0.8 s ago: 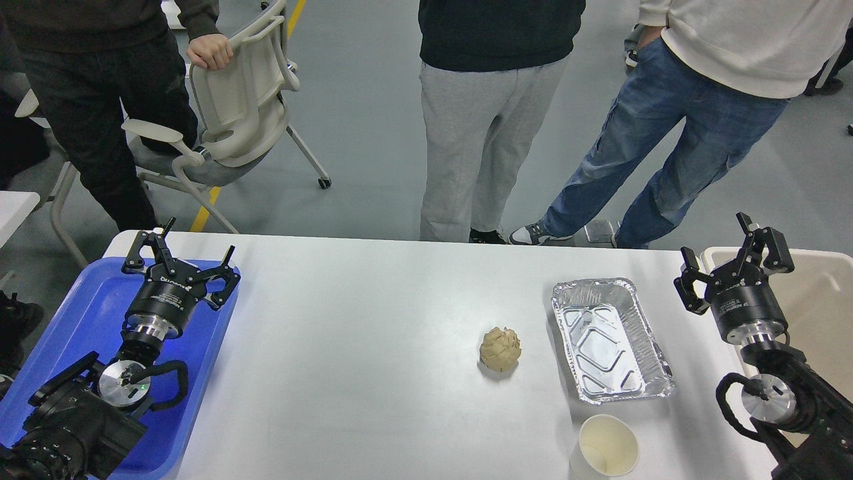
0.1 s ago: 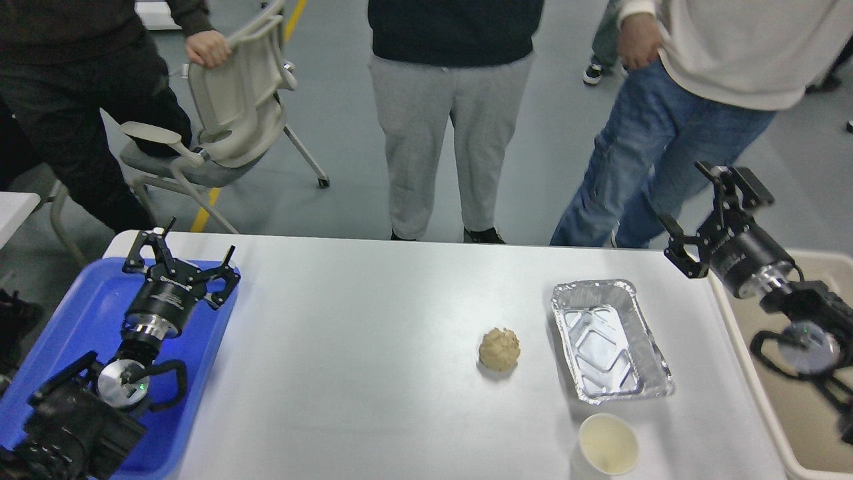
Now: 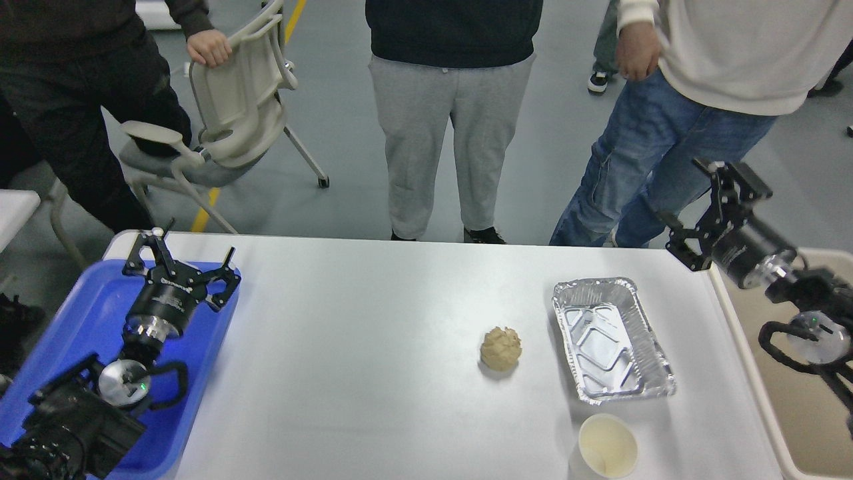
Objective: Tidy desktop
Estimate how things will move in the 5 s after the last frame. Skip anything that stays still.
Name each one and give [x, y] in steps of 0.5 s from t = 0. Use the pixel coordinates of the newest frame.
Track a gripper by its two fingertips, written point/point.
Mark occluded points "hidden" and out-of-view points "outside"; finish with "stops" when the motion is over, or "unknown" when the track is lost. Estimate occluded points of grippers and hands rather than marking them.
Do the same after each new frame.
white paper cup: [604, 449] [604, 450] [604, 449] [605, 448] [607, 447] [606, 445] [613, 374] [636, 305] [707, 246] [796, 244] [824, 291]
robot's right gripper: [687, 148]/[658, 198] [589, 277]/[624, 282] [572, 387]/[602, 351] [581, 434]/[604, 393] [604, 421]/[604, 421] [603, 430]/[603, 430] [607, 366]/[607, 366] [636, 275]/[636, 275] [721, 226]/[721, 226] [841, 245]/[841, 245] outside

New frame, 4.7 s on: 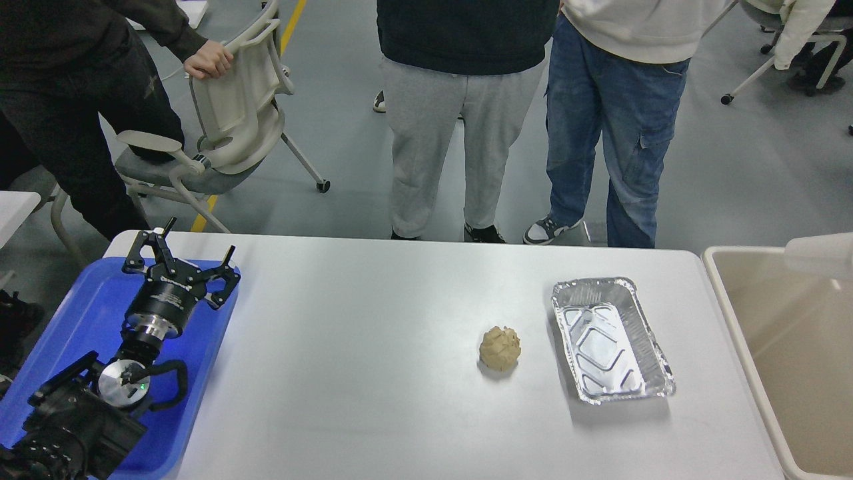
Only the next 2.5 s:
white paper cup: [829, 256] [821, 313] [814, 371] hidden hidden hidden
robot's right gripper: outside outside outside outside [813, 270]/[770, 308] [762, 220]/[709, 250]

